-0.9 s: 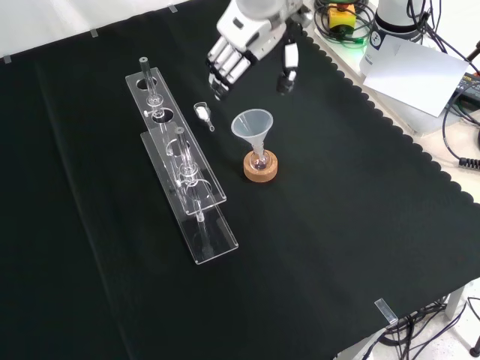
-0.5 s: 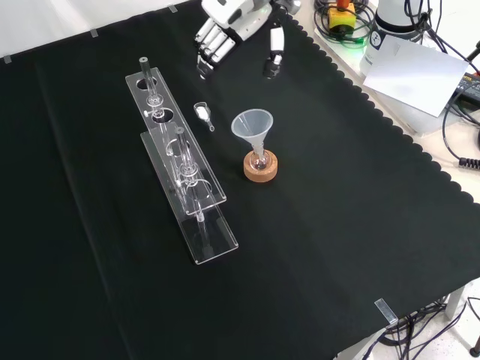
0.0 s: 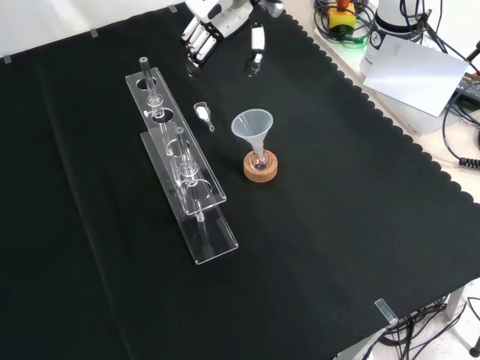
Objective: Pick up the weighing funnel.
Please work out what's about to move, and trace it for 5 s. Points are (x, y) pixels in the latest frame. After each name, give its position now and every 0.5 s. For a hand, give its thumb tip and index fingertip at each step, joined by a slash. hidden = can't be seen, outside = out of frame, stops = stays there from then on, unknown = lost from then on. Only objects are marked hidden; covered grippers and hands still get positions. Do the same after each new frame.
white five-fingered robot hand: (250, 74)/(192, 75) (235, 85)/(187, 90) (222, 94)/(180, 96) (219, 99)/(180, 100) (221, 103)/(182, 104) (220, 107)/(184, 108) (218, 110)/(184, 110) (217, 111)/(185, 111) (215, 112)/(185, 112) (215, 113)/(185, 113) (214, 112)/(189, 111)

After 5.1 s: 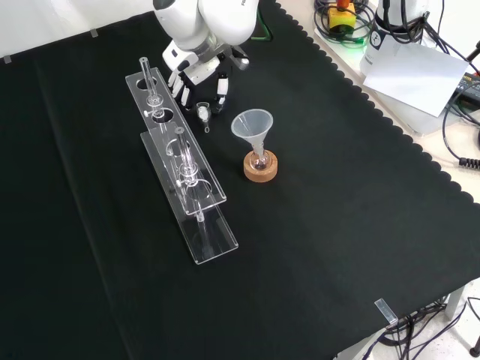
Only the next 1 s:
small glass weighing funnel with white powder: (204, 115) (205, 108) (205, 100)
white five-fingered robot hand: (214, 112)/(191, 111) (215, 105)/(191, 103) (217, 97)/(191, 95)

